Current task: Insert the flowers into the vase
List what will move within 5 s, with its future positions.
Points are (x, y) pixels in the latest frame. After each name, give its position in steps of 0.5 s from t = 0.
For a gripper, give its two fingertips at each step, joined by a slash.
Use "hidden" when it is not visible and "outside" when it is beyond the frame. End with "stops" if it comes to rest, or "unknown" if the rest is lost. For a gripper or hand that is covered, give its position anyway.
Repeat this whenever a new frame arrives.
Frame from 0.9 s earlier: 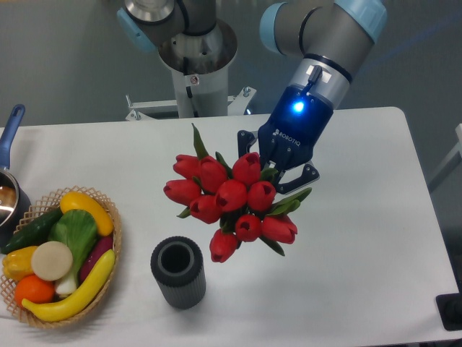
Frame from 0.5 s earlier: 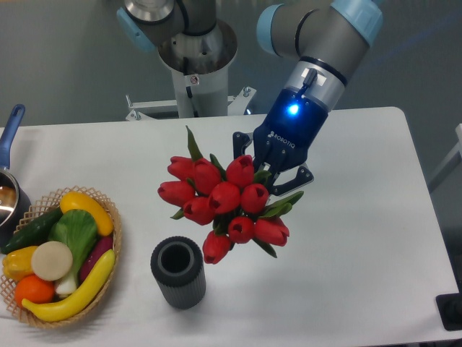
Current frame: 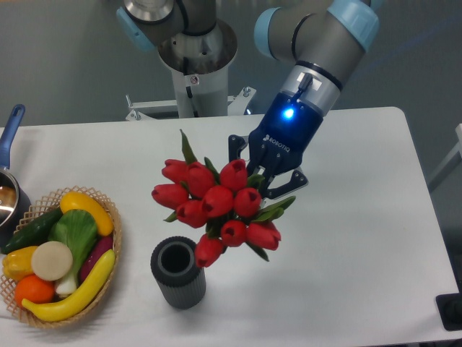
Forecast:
red tulip bouquet: (219, 206) (180, 215) (160, 196) (156, 201) (152, 205) (154, 212) (162, 226) (170, 236) (174, 235) (174, 242) (166, 247)
gripper: (242, 216)/(231, 208) (207, 236)/(197, 228) (186, 225)/(176, 215) (166, 232)/(158, 220) (163, 241)/(156, 229) (161, 246)/(154, 234) (166, 253)/(159, 241) (172, 264)/(165, 252) (172, 262)/(165, 250) (180, 265)/(170, 249) (186, 271)/(169, 243)

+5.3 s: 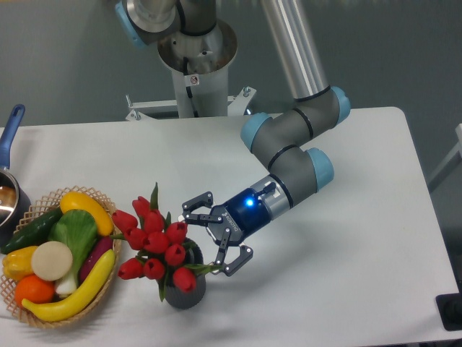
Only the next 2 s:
gripper: (195, 274)/(170, 235) (210, 269)/(183, 233) (246, 240)/(216, 212) (315, 175)/(272, 162) (344, 135)/(306, 119)

